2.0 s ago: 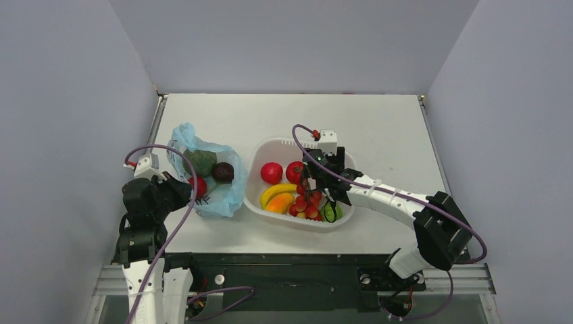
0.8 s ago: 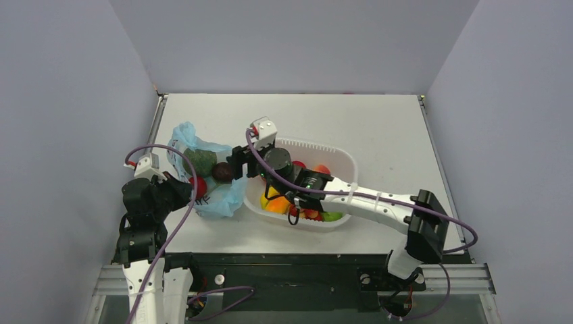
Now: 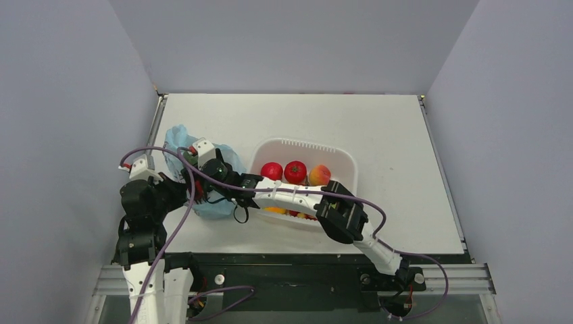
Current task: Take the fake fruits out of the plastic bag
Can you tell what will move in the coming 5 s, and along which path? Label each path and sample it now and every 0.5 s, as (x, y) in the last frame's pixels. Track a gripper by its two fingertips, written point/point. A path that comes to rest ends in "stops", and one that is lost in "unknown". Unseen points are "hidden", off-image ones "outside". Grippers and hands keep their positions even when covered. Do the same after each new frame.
red apple: (197, 190) hidden hidden hidden (198, 157) (220, 157) (267, 155) (277, 181) (280, 190) stops
robot's right gripper: (187, 183)/(207, 170) (188, 191)/(208, 177) (196, 193)/(210, 182) (196, 188)/(210, 177) (194, 169)/(211, 159) (207, 175)/(223, 164) (261, 166)/(278, 160) (273, 185)/(290, 179) (272, 189)/(293, 181) (267, 184)/(290, 175) (223, 175)/(240, 165)

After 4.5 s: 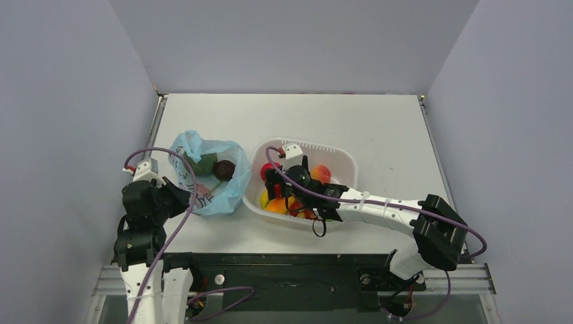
dark purple round fruit: (224, 170) hidden hidden hidden hidden hidden hidden hidden hidden hidden (218, 183)
light blue plastic bag: (209, 175) (208, 178) (207, 182) (206, 186) (206, 184) (207, 184) stops
robot's left gripper: (187, 192)/(188, 192) (189, 192)/(191, 192) (189, 192)/(190, 192) (191, 204)/(192, 204) (190, 202)/(191, 201) stops
robot's right gripper: (266, 184)/(289, 175) (220, 176)/(236, 167) (211, 219)/(215, 215) (215, 226)/(218, 223) (209, 199)/(219, 192) (204, 182)/(216, 173) (209, 177)/(226, 163) (212, 180)/(230, 165) (216, 182)/(230, 169) (197, 178)/(215, 164) (204, 193)/(220, 180)

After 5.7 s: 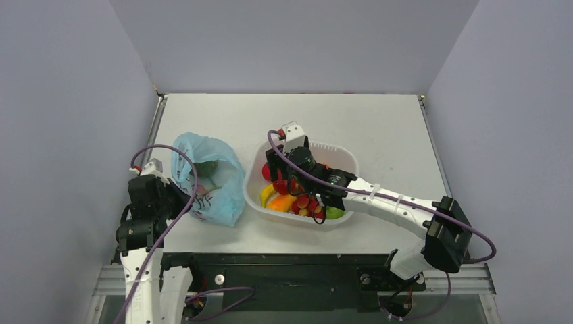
red apple: (283, 183) (282, 184) (277, 187) (265, 193) hidden (263, 194) stops
dark purple round fruit: (278, 167) (298, 166) (296, 168) hidden (290, 183) stops
green netted melon: (204, 166) (204, 166) (204, 167) (204, 168) (206, 170) hidden hidden (209, 184) (209, 184) hidden hidden
light blue plastic bag: (208, 180) (208, 180) (208, 180) (208, 182) (207, 185) (208, 186) (209, 189) (210, 193) stops
robot's left gripper: (191, 199)/(193, 198) (192, 199)/(193, 198) (192, 199)/(193, 198) (186, 209)/(188, 208) (182, 216)/(183, 215) (190, 215)/(191, 214) (190, 215)/(191, 214) (190, 216)/(191, 215) (191, 216)/(192, 215) (195, 220)/(196, 219) (198, 221)/(199, 220)
robot's right gripper: (269, 163)/(289, 154) (289, 161)/(309, 155) (285, 161)/(311, 155) (240, 203)/(261, 185) (240, 204)/(257, 188) (212, 205)/(221, 196) (207, 208)/(212, 203) (215, 229)/(219, 225) (211, 208)/(220, 201) (203, 198)/(216, 189) (208, 198)/(226, 187)

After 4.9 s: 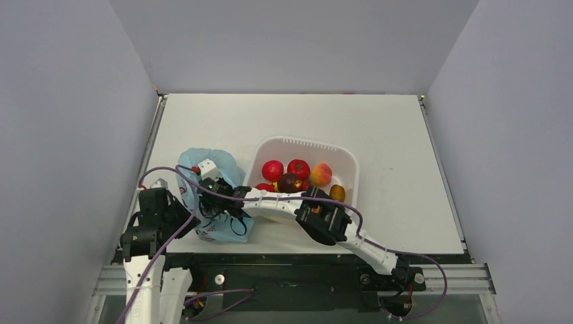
green netted melon: hidden hidden hidden hidden (207, 179) (203, 173) (215, 153) (265, 133) (291, 153) (289, 158) (289, 157)
light blue plastic bag: (214, 194) (212, 194) (214, 194) (212, 191) (209, 186) (209, 178) stops
robot's left gripper: (198, 221)/(199, 220) (199, 221)/(200, 220) (199, 220)/(200, 219) (199, 218)/(200, 217) (197, 209)/(198, 208) (193, 196)/(194, 195) (187, 191)/(189, 190) (187, 191)/(188, 190) (189, 191)/(194, 188) (189, 191)/(197, 187) (164, 182)/(178, 173)
robot's right gripper: (208, 198)/(224, 188) (212, 188)/(216, 186) (218, 186)/(220, 184) (206, 181)/(207, 180) (206, 189)/(207, 188) (202, 187)/(203, 186) (211, 169)/(212, 168) (268, 146)/(269, 146) (288, 164)/(290, 163) (276, 170)/(291, 163) (293, 157)/(314, 148)

